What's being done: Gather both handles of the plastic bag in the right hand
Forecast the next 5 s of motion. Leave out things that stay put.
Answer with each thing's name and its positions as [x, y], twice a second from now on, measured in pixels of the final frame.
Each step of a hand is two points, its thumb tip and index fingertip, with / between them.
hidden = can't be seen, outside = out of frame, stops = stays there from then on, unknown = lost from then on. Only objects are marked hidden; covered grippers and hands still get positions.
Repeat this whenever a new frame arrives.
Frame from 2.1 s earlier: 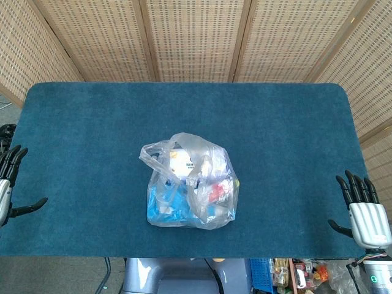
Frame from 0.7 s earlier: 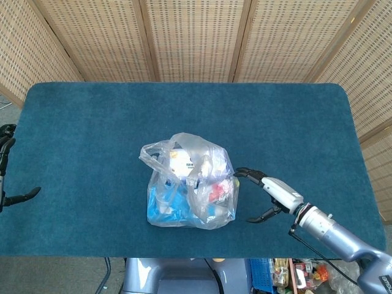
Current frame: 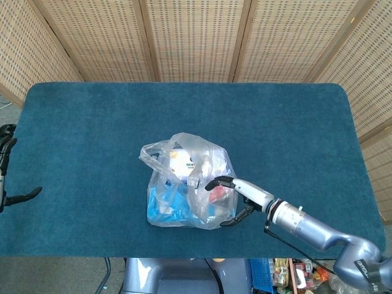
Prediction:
left robot hand: [42, 188]/[17, 139] [40, 187]/[15, 138] [40, 186]/[13, 137] [39, 185]/[13, 136] [40, 185]/[14, 136] [47, 183]/[24, 134] [77, 171]/[72, 125] [112, 165]/[124, 125] [127, 161]/[141, 126] [147, 157]/[161, 129] [155, 161]/[168, 136]
right robot hand: [221, 224]/[206, 189] [196, 213]/[193, 186] [187, 208]/[184, 187] [176, 196]/[171, 185] [177, 193]/[181, 186] [187, 197]/[194, 186] [198, 191]/[204, 180] [202, 189]/[208, 177] [202, 190]/[207, 178] [201, 192]/[207, 180] [200, 196]/[205, 183]

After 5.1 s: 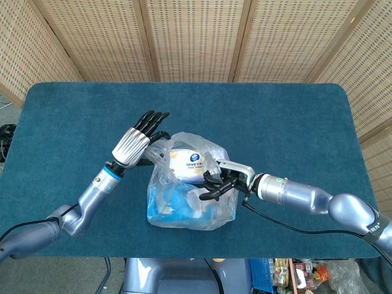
left robot hand: [157, 162]/[170, 138] [161, 164]/[173, 145] [166, 154]/[172, 128] [174, 138]/[168, 98] [173, 144]/[175, 104] [177, 145]/[185, 109] [177, 144]/[187, 109] [176, 143]/[182, 100] [178, 148]/[182, 98] stops
right robot hand: [200, 197]/[205, 184] [198, 199]/[204, 185] [198, 200]/[204, 185] [197, 200]/[203, 186] [194, 178]/[201, 169] [187, 181]/[183, 173] [184, 185]/[176, 174] [182, 190]/[173, 178] [180, 191]/[171, 180] [179, 192]/[171, 166] [177, 194]/[169, 165]

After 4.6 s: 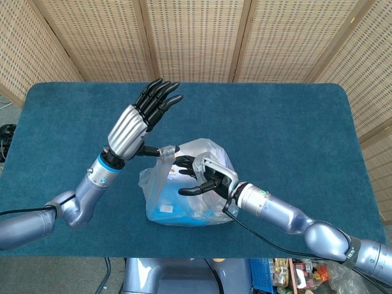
left robot hand: [179, 148]/[183, 97] [180, 148]/[184, 96] [183, 149]/[187, 97] [184, 148]/[189, 98] [184, 148]/[189, 97] [184, 148]/[189, 98] [184, 149]/[190, 99] [183, 150]/[191, 102] [174, 151]/[186, 103] [168, 151]/[180, 103] [162, 155]/[171, 105]
right robot hand: [178, 192]/[171, 163] [176, 194]/[168, 165] [171, 196]/[158, 167] [166, 197]/[153, 169] [165, 195]/[152, 171] [166, 196]/[151, 174] [166, 197]/[151, 175] [168, 195]/[151, 174] [172, 193]/[154, 174] [174, 189]/[155, 172] [175, 185]/[157, 168]

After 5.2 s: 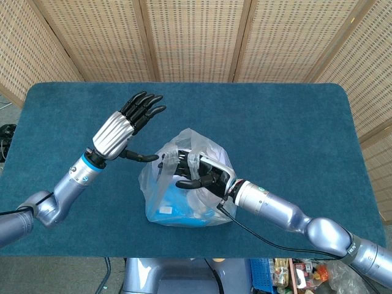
clear plastic bag of groceries: [188, 181] [188, 181] [189, 180] [189, 180] [189, 180] [191, 182] [193, 184] [194, 186] [196, 184] [197, 181] [200, 172]
left robot hand: [159, 157]/[166, 107] [141, 156]/[148, 107] [118, 138]/[118, 85] [104, 125]/[98, 71] [102, 123]/[96, 70] [100, 122]/[93, 69] [97, 122]/[91, 70] [87, 120]/[76, 67] [74, 127]/[60, 73] [64, 134]/[49, 82] [43, 154]/[21, 105]
right robot hand: [176, 184]/[159, 166] [175, 181]/[160, 164] [172, 176]/[157, 159] [167, 170]/[155, 156] [166, 165]/[158, 158] [165, 167]/[164, 161] [167, 171]/[171, 164] [177, 162]/[183, 153] [186, 154]/[190, 147] [186, 148]/[192, 141] [184, 131]/[188, 125]

